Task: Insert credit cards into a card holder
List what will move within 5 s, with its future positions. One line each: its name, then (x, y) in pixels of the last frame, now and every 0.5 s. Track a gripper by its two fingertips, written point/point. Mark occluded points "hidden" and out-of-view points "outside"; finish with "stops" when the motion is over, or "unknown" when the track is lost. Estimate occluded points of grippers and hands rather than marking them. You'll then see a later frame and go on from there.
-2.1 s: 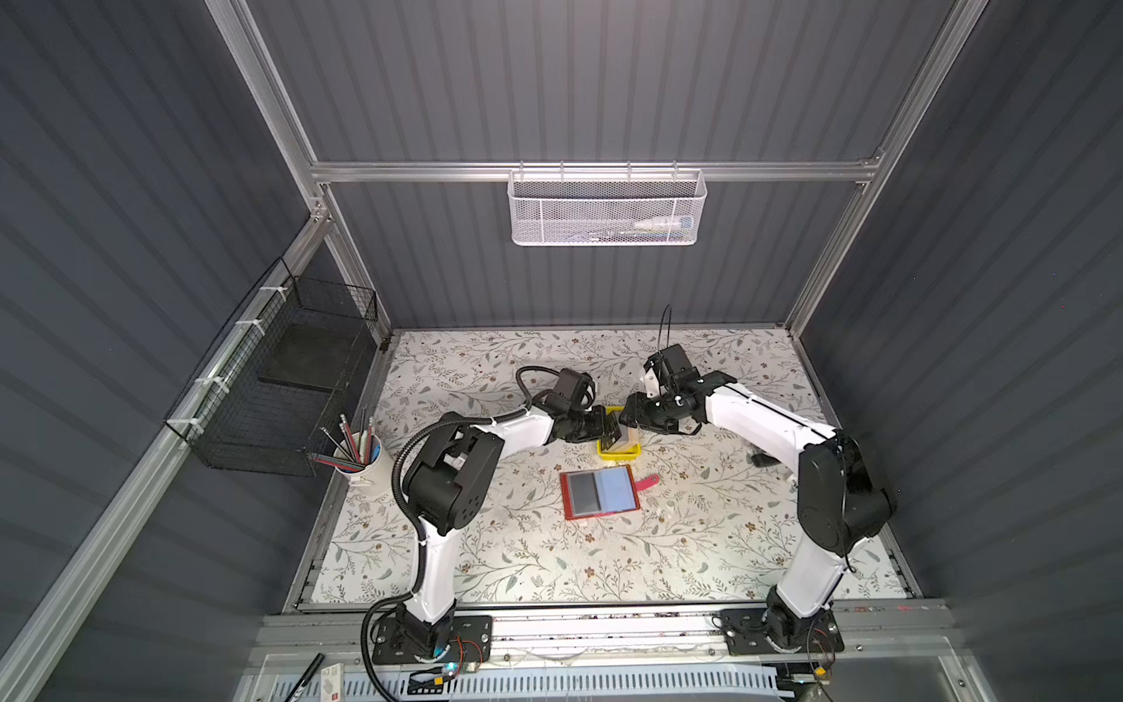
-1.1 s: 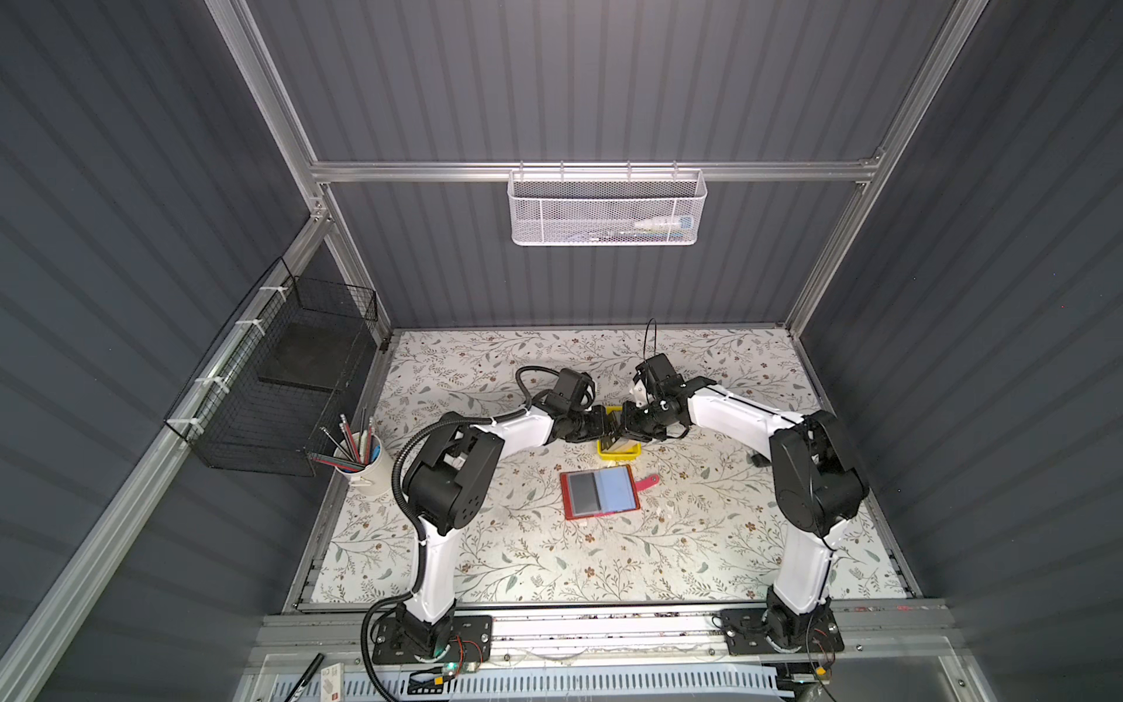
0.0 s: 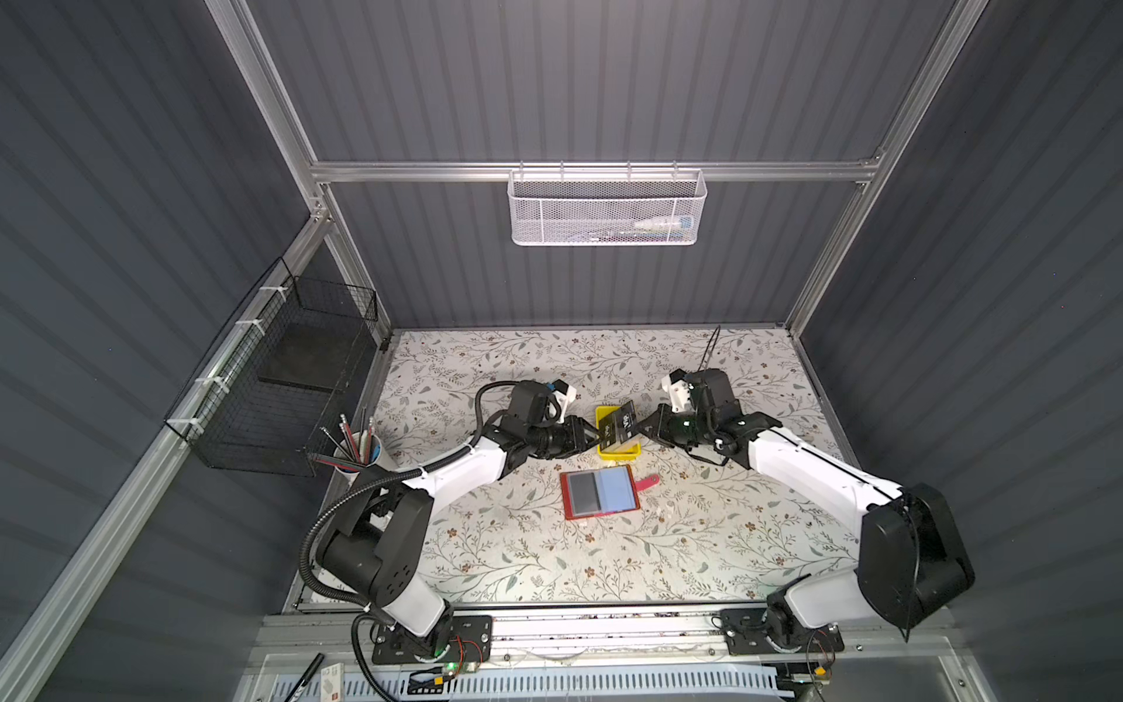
black credit card: (618, 423) (624, 415) (619, 415) (619, 422) (606, 447) (591, 471) (588, 480) (588, 486) stops
left gripper: (602, 432)/(598, 439) (610, 419)/(606, 430) (618, 411)/(614, 419) (615, 418)/(613, 422) (600, 444)/(598, 448) (586, 467)/(584, 472) (583, 475)/(581, 480) (584, 480)/(582, 486) stops
right gripper: (630, 425)/(632, 430) (638, 418)/(638, 423) (633, 418)/(637, 424) (635, 424)/(639, 432) (632, 452)/(636, 460) (633, 481)/(636, 489) (637, 491)/(639, 498) stops

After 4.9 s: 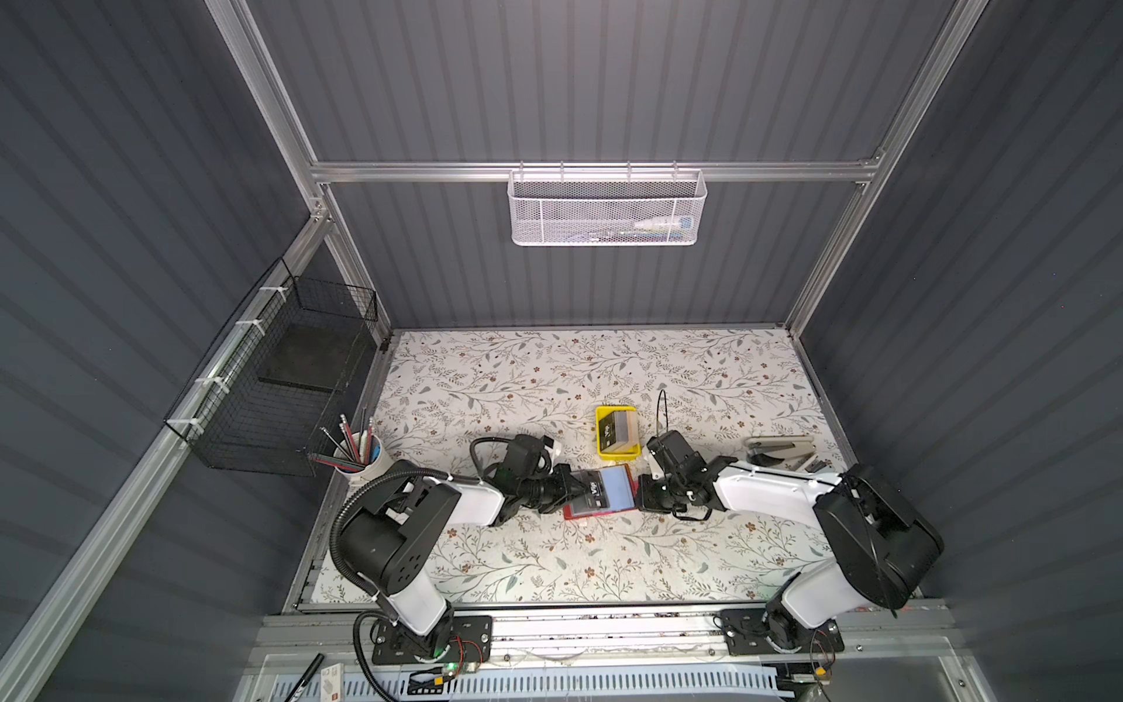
right gripper: (637, 495)/(639, 502) (637, 495)/(639, 502) (637, 495)/(639, 502) (637, 492)/(638, 499) (636, 488)/(637, 495) (634, 484)/(636, 491) (633, 481)/(635, 488) (633, 481)/(635, 488) (631, 478)/(633, 486) stops

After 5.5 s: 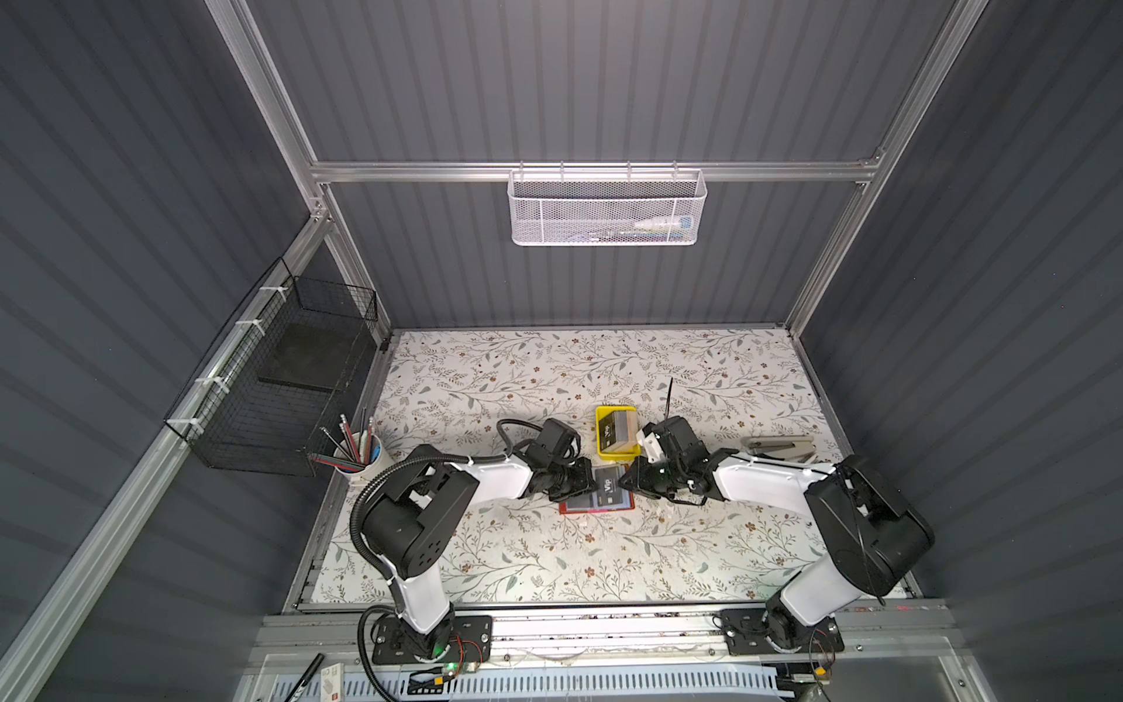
black credit card: (607, 486) (607, 486) (607, 484) (596, 488) (587, 489) (579, 491) stops
left gripper: (597, 483)/(591, 490) (597, 483)/(591, 490) (597, 483)/(591, 490) (585, 476)/(580, 481) (584, 465)/(580, 471) (584, 453)/(580, 459) (592, 437)/(588, 442) (601, 423)/(597, 430) (604, 422)/(600, 430) stops
right gripper: (619, 479)/(623, 486) (618, 481)/(621, 488) (611, 481)/(616, 488) (597, 474)/(601, 481) (598, 463)/(602, 471) (599, 451)/(604, 461) (615, 432)/(619, 441) (618, 423)/(621, 433) (618, 423)/(621, 433) (619, 422)/(622, 432) (626, 418)/(630, 428)

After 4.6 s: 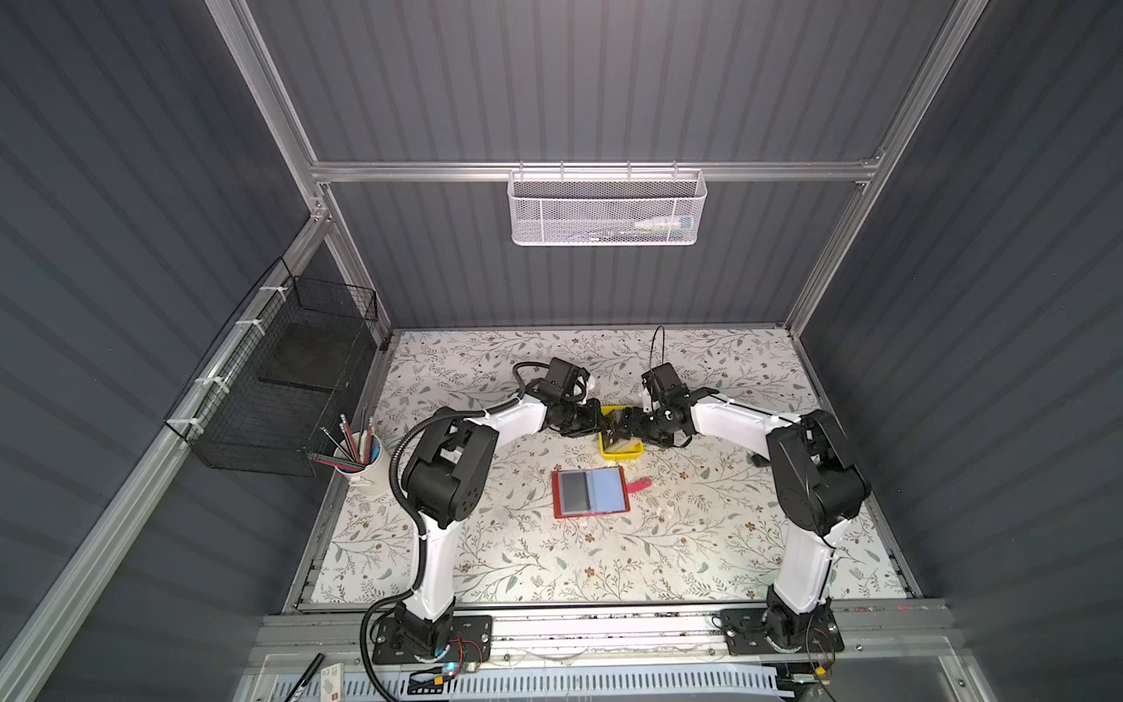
left gripper: (607, 421)/(604, 430) (611, 423)/(607, 432) (613, 423)/(609, 433) (614, 423)/(611, 433) (614, 423)/(611, 433) (614, 423)/(610, 433) (609, 424)/(605, 433) (604, 426)/(601, 433) (599, 430)/(596, 437) (595, 437)/(591, 444) (590, 444)/(586, 451)

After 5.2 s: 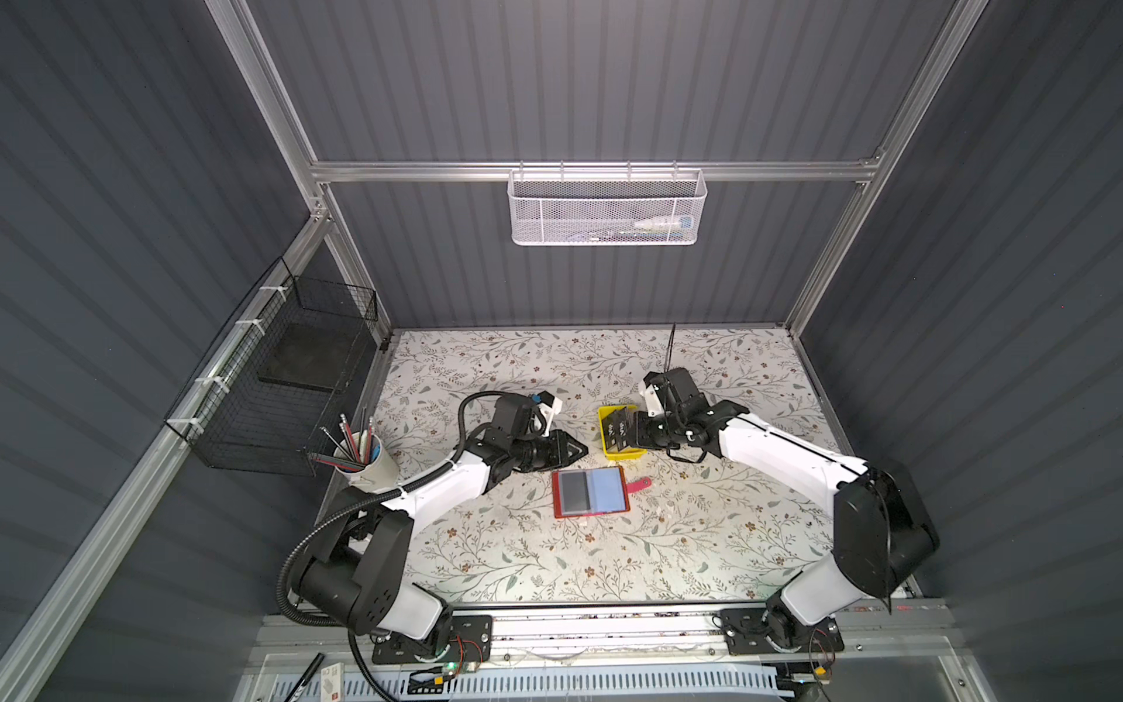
black credit card: (618, 430) (622, 443) (621, 450) (617, 456) (613, 459) (608, 465) (596, 479) (585, 491) stops
left gripper: (588, 448)/(584, 455) (593, 455)/(590, 462) (599, 456)/(595, 464) (606, 456)/(603, 465) (610, 457)/(607, 464) (604, 462)/(602, 468) (592, 476)/(590, 481) (584, 487)/(582, 492) stops
right gripper: (626, 430)/(628, 435) (630, 453)/(631, 458) (629, 458)/(630, 464) (626, 462)/(627, 468) (622, 464)/(626, 471) (626, 468)/(631, 477) (638, 481)/(641, 489) (643, 497)/(646, 505) (638, 503)/(642, 510) stops

